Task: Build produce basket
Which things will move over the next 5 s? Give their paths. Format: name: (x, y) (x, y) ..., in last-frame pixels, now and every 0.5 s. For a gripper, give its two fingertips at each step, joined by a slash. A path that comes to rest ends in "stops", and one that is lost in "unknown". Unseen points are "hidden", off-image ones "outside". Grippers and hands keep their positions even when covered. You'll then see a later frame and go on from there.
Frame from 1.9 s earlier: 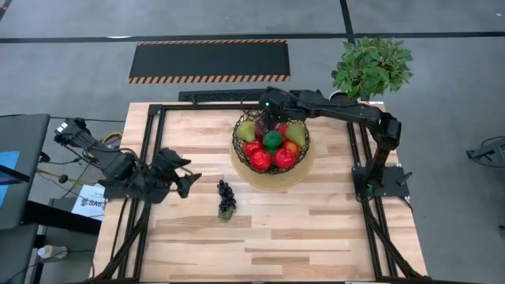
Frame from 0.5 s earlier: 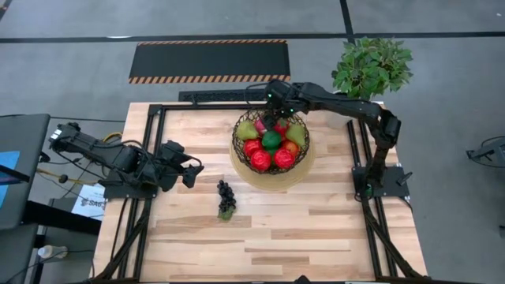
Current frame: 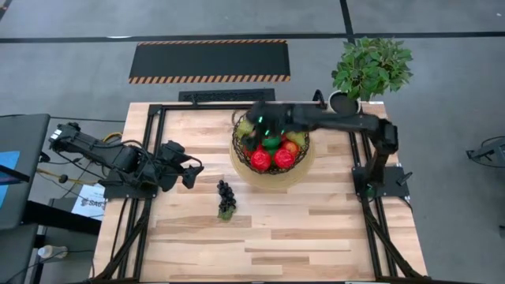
robot's right gripper: (241, 138)/(253, 124) (221, 185)/(232, 169) (223, 205)/(235, 190) (227, 206)/(235, 196) (220, 192)/(224, 185) (223, 189)/(227, 180) (218, 209)/(223, 192) (221, 207)/(228, 193) (227, 206)/(232, 198) (229, 199)/(230, 198) (227, 185)/(229, 180)

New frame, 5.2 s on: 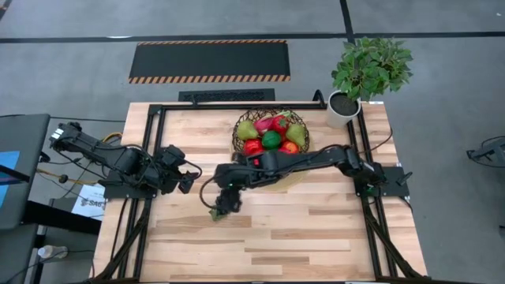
dark grape bunch: (226, 207) (225, 206) (225, 204) (226, 199) (239, 176) (251, 153) (263, 132) (269, 123) (267, 127) (264, 125) (264, 124)
robot's right gripper: (223, 192)/(226, 179) (220, 215)/(218, 197) (224, 218)/(222, 202) (223, 207)/(223, 204) (222, 197)/(222, 196) (235, 166)/(235, 165) (265, 121)/(266, 120) (267, 114)/(268, 113) (270, 125)/(272, 118) (275, 120)/(282, 105) (318, 105)/(326, 88)

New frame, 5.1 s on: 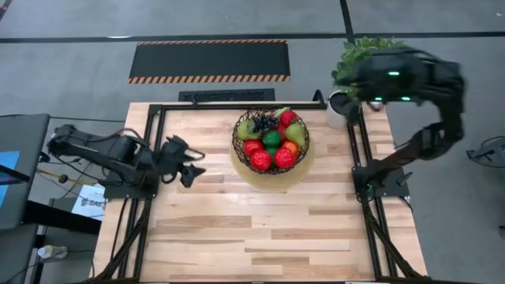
robot's left gripper: (195, 160)/(205, 170) (193, 131)/(202, 145) (183, 117)/(187, 133) (181, 125)/(186, 139) (189, 143)/(190, 155) (192, 151)/(193, 161) stops
robot's right gripper: (326, 102)/(334, 86) (383, 87)/(395, 74) (379, 109)/(388, 98) (356, 126)/(363, 117) (348, 130)/(355, 122) (332, 133)/(337, 126) (319, 146)/(322, 139) (316, 151)/(319, 143) stops

